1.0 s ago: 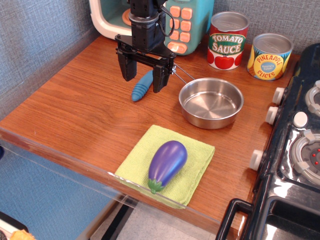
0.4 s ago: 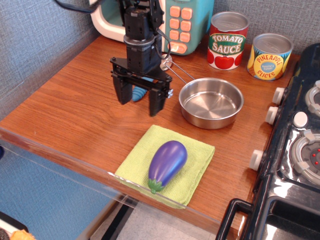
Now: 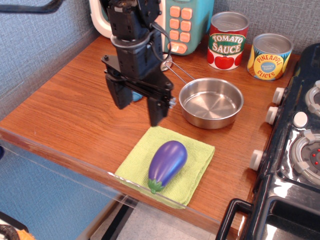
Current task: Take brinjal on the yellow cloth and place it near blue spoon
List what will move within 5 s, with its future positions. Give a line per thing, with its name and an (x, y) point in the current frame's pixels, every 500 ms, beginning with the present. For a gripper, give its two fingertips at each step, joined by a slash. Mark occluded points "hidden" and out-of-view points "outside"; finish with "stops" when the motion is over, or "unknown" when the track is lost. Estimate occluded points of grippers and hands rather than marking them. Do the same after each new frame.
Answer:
purple toy eggplant: (167, 164) (167, 164) (168, 165) (173, 164) (169, 155) (158, 121) (126, 74) (105, 55) (103, 56) (112, 57) (111, 57)
black robot gripper: (123, 107)/(155, 124) (131, 142)/(163, 167) (139, 166)/(172, 195) (150, 168)/(181, 194) (151, 160)/(179, 178) (142, 127)/(171, 141) (111, 83)/(138, 88) (91, 64)/(116, 67) (86, 64)/(115, 70) (86, 35)/(119, 40) (96, 39)/(127, 47)

